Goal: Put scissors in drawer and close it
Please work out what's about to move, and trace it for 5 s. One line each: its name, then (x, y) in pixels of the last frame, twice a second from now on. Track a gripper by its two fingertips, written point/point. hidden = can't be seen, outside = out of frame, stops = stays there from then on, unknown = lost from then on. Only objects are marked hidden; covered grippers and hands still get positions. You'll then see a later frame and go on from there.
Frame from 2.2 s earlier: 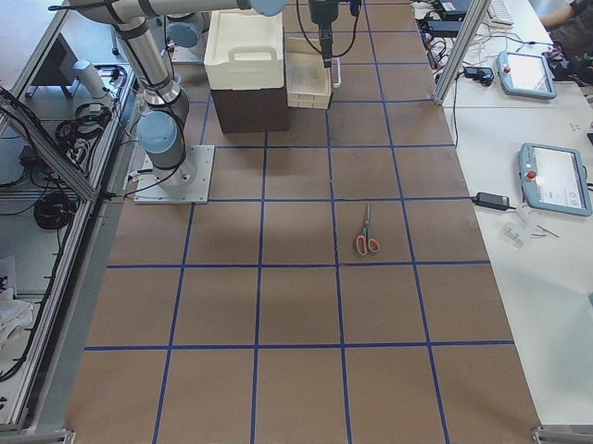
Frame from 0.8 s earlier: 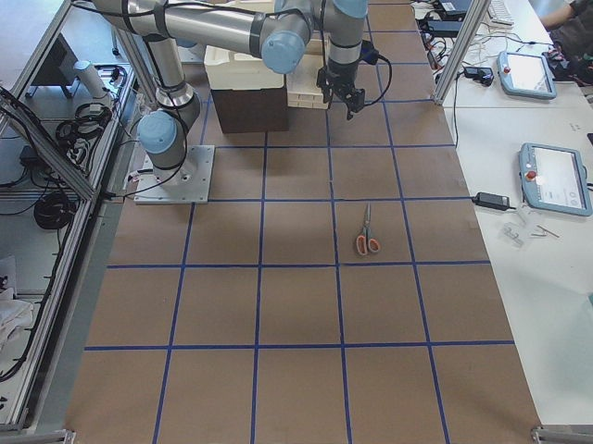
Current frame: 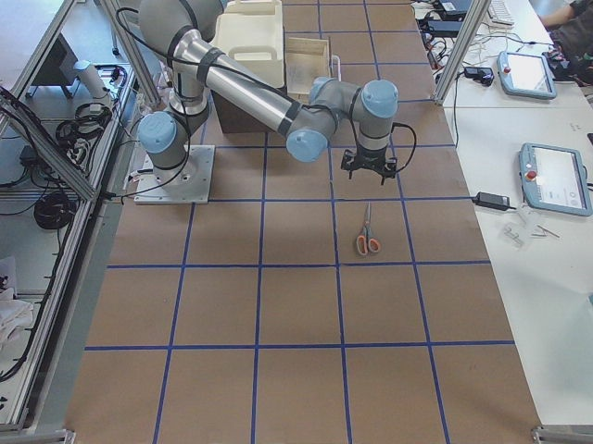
orange-handled scissors: (368, 233) (368, 233) (368, 233) (368, 233) (368, 233) (368, 233) (369, 232) (367, 215) (359, 169) (352, 123) (339, 95)
robot's right gripper: (352, 178)/(381, 183) (353, 202)/(381, 204) (352, 221)/(378, 223) (355, 228)/(380, 230) (359, 229)/(375, 230) (358, 229)/(373, 230) (360, 230)/(369, 230) (364, 220)/(374, 220) (359, 178)/(369, 178) (350, 127)/(359, 127) (331, 79)/(340, 80)

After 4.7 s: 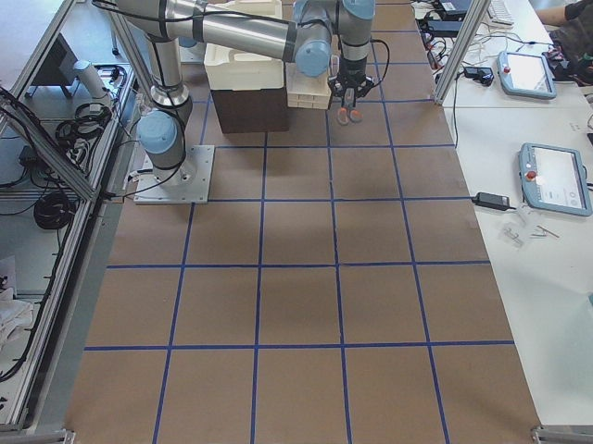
orange-handled scissors: (348, 104) (332, 88) (315, 72) (306, 66) (305, 68) (304, 71) (303, 74) stops
robot's right gripper: (343, 105)/(353, 106) (320, 66)/(328, 66) (303, 62)/(311, 62) (299, 67)/(308, 67) (299, 69)/(307, 69) (300, 70)/(307, 71) (297, 75)/(305, 75) (295, 76)/(304, 76) (294, 67)/(316, 69) (305, 56)/(328, 58) (318, 66)/(343, 68)

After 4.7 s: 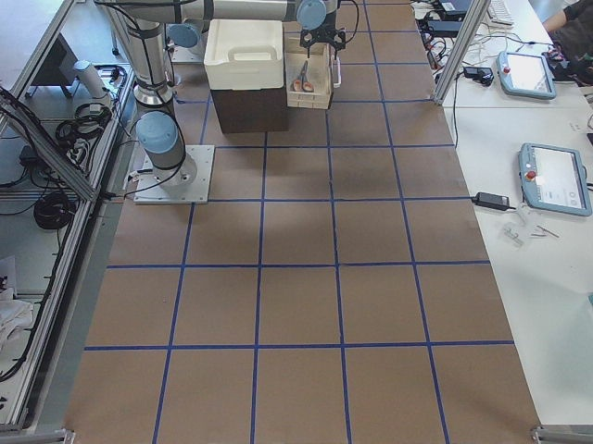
robot's left gripper: outside outside outside outside outside/(326, 5) (343, 9)/(346, 22) (356, 39)/(361, 52) (358, 61)/(361, 75) (356, 72)/(357, 86) (349, 76)/(349, 90) (343, 76)/(344, 91)
robot's right gripper: (310, 57)/(334, 59) (320, 68)/(346, 72) (320, 59)/(342, 69) (328, 48)/(336, 65) (331, 47)/(334, 65) (331, 47)/(333, 65) (329, 48)/(332, 66) stops

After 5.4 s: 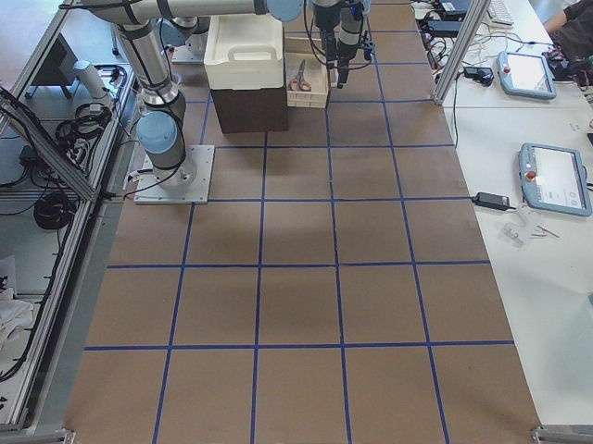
wooden drawer with white handle: (306, 72) (298, 72) (290, 72) (282, 71) (276, 71) (269, 71) stops
robot's left gripper: (338, 71)/(339, 86) (328, 64)/(328, 79) (323, 61)/(323, 76) (316, 59)/(316, 74) (301, 58)/(302, 73) (293, 58)/(293, 73) (290, 56)/(290, 71) (288, 54)/(289, 68) (285, 52)/(288, 67) (298, 33)/(301, 48) outside/(303, 10)

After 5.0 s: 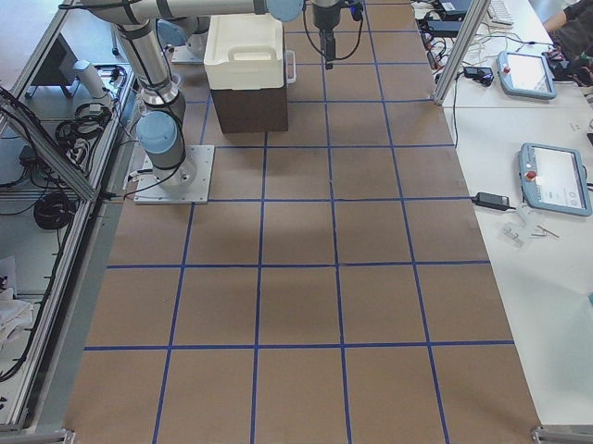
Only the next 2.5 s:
robot's left gripper: outside/(303, 10) outside/(306, 5) outside outside stops

